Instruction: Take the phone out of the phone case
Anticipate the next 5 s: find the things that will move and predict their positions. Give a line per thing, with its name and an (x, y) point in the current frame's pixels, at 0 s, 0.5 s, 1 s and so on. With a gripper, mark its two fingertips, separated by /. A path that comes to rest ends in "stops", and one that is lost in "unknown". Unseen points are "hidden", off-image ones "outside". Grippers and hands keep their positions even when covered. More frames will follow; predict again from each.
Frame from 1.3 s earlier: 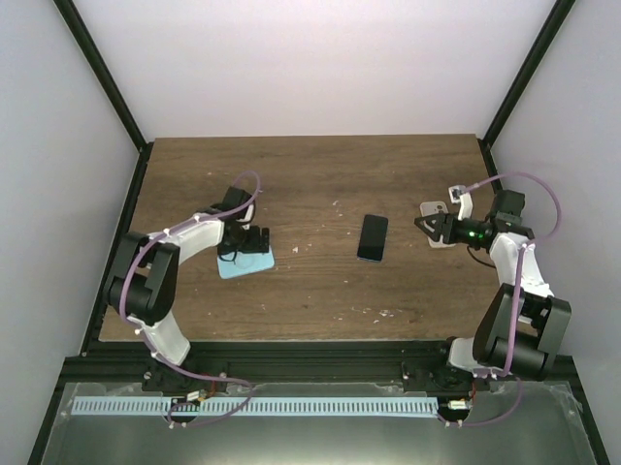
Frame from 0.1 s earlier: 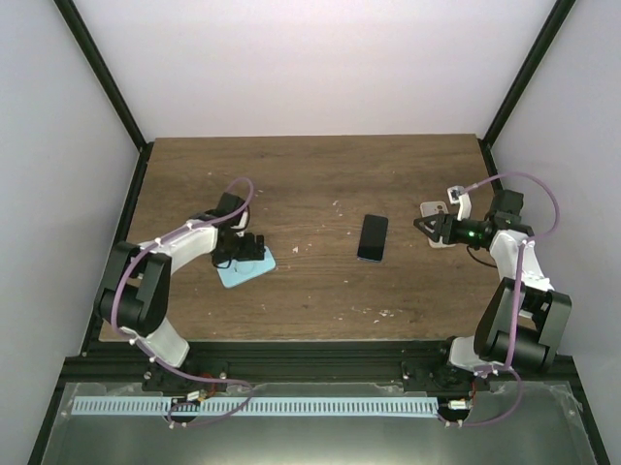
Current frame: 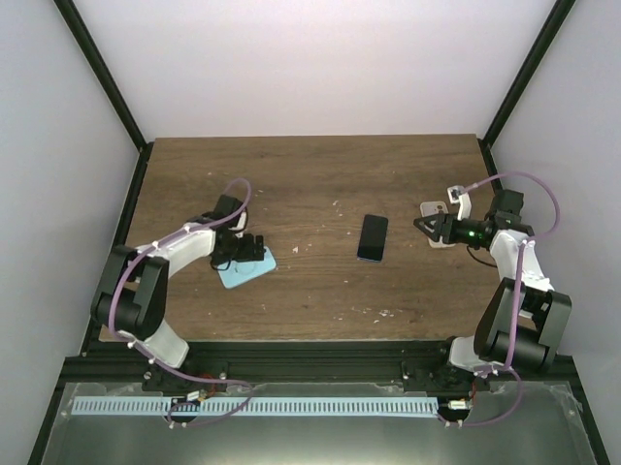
light blue phone case: (246, 266) (253, 272) (259, 278) (264, 283) (273, 278) (307, 252) (337, 230) (344, 230) (351, 229) (355, 217) (355, 213)
black-screened smartphone: (246, 266) (253, 272) (259, 278) (264, 283) (273, 278) (307, 252) (338, 230) (344, 230) (351, 229) (355, 217) (355, 213)
robot's left gripper: (234, 257)/(265, 254) (242, 278)/(272, 277) (241, 285)/(272, 291) (248, 279)/(277, 290) (256, 276)/(279, 287) (308, 247)/(329, 254) (341, 228)/(354, 239) (352, 228)/(359, 242) (338, 218)/(354, 234) (348, 215)/(361, 219) (353, 218)/(361, 220)
robot's right gripper: (415, 222)/(424, 222) (414, 223)/(423, 223) (414, 223)/(423, 223) (413, 224)/(422, 224) (413, 225)/(422, 225) (404, 222)/(415, 213) (363, 252)/(363, 229) (350, 266)/(345, 245) (347, 263)/(347, 246) (350, 245)/(364, 225) (349, 245)/(366, 224)

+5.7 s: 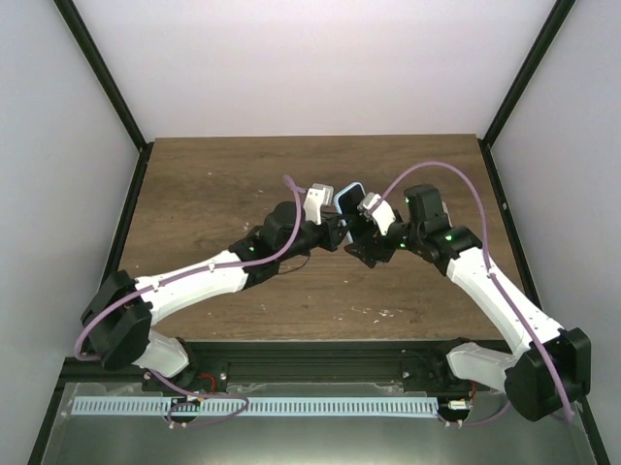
light blue phone case: (354, 214) (316, 215) (312, 245) (312, 246) (315, 250) (316, 249) (316, 250) (316, 249) (316, 232) (318, 234) (323, 235)
black-screened smartphone: (354, 214) (316, 215) (312, 245) (312, 246) (315, 250) (316, 249) (316, 250) (316, 249) (316, 232) (318, 234) (323, 235)
robot's left gripper: (352, 216)/(355, 217) (312, 214)/(313, 216) (308, 243)/(308, 245) (307, 243)/(307, 245) (310, 245)/(310, 246) (312, 244)/(311, 244) (312, 246)/(312, 247) (312, 244)/(312, 245) (313, 230)/(313, 231) (314, 233)/(314, 234) (319, 225)/(319, 225)
robot's right gripper: (346, 248)/(365, 221) (339, 261)/(344, 234) (332, 281)/(330, 266) (330, 280)/(329, 272) (329, 286)/(328, 279) (330, 285)/(329, 271) (331, 286)/(329, 274) (331, 281)/(330, 273) (336, 251)/(340, 237) (329, 246)/(334, 232) (331, 239)/(331, 237)

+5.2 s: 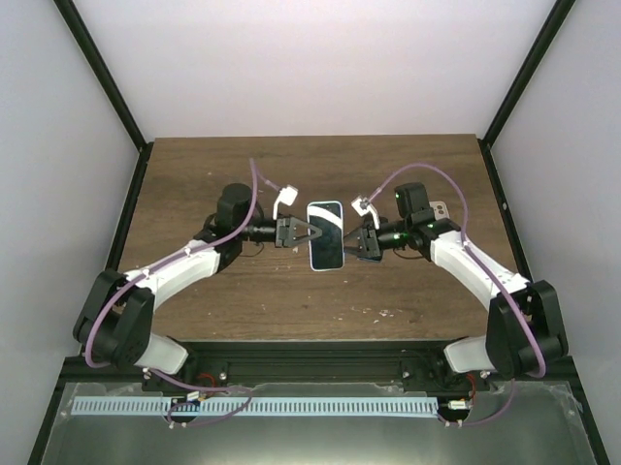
light blue phone case: (326, 235) (327, 257) (333, 259) (334, 261) (330, 261) (330, 260) stops
black-screened smartphone: (326, 235) (325, 257) (330, 259) (330, 261) (326, 261) (325, 260) (324, 259) stops
robot's left gripper: (322, 231)/(322, 232) (301, 247)/(311, 247) (296, 264)/(310, 266) (307, 264)/(324, 270) (320, 265)/(334, 274) (329, 265)/(340, 273) (323, 267)/(337, 278) (319, 267)/(332, 278) (319, 261)/(329, 272) (326, 266)/(326, 267) (325, 265)/(326, 266)
robot's right gripper: (334, 247)/(334, 246) (336, 266)/(337, 266) (342, 268)/(343, 268) (337, 262)/(338, 262) (334, 268)/(335, 269) (333, 268)/(334, 269) (333, 267)/(335, 268) (333, 266)/(334, 266) (333, 263)/(334, 263) stops

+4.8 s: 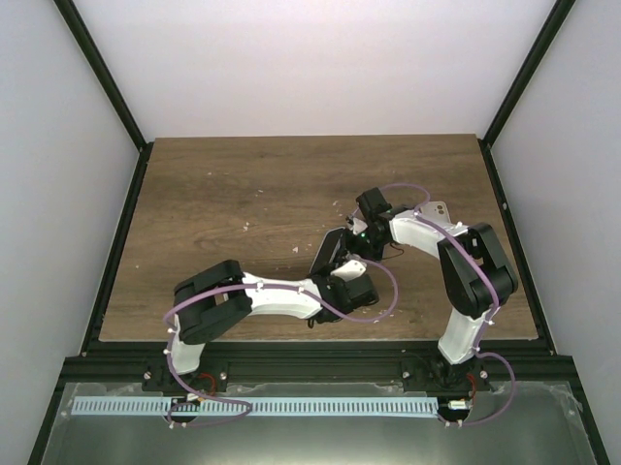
light blue phone case: (332, 256) (330, 255) (329, 253) (337, 233) (369, 199) (398, 184) (399, 185) (399, 188) (403, 185) (406, 213) (404, 232)
black-screened smartphone: (325, 255) (322, 254) (316, 253) (315, 251) (313, 245) (315, 241) (328, 237) (331, 240) stops
robot's left gripper: (326, 265)/(326, 266) (322, 264)/(323, 265) (318, 259)/(319, 260) (318, 261)/(320, 262) (313, 253)/(314, 254) (322, 245)/(323, 246) (330, 244)/(333, 250) (330, 250)/(339, 263) (323, 235)/(338, 251) (287, 236)/(304, 254) (287, 231)/(305, 249)
robot's right gripper: (335, 261)/(336, 261) (332, 259)/(333, 260) (336, 258)/(337, 258) (343, 243)/(344, 243) (381, 203)/(382, 203) (408, 198)/(409, 199) (406, 198)/(407, 198) (405, 200)/(405, 200) (409, 194)/(411, 194) (417, 223)/(418, 223) (415, 240)/(416, 240)

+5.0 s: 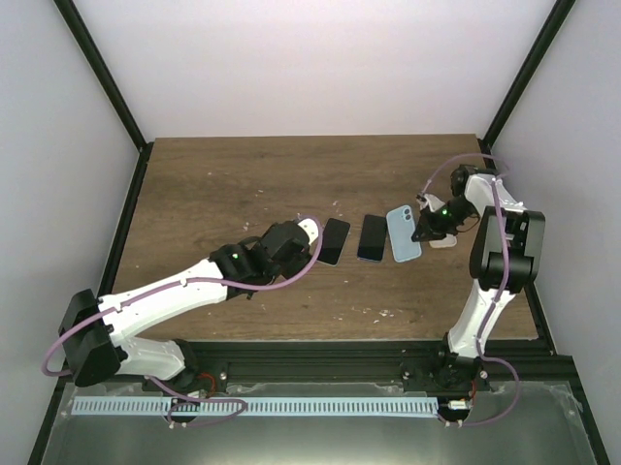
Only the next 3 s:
robot's left gripper: (287, 231)/(305, 249) (287, 231)/(304, 249) (287, 231)/(304, 249) (283, 228)/(303, 247) (242, 205)/(269, 215) (216, 187)/(247, 190) (210, 185)/(241, 186)
robot's right gripper: (415, 240)/(415, 240) (419, 235)/(420, 235) (417, 231)/(423, 232) (419, 216)/(425, 216) (417, 159)/(439, 150) (411, 185)/(443, 179) (412, 178)/(443, 176)

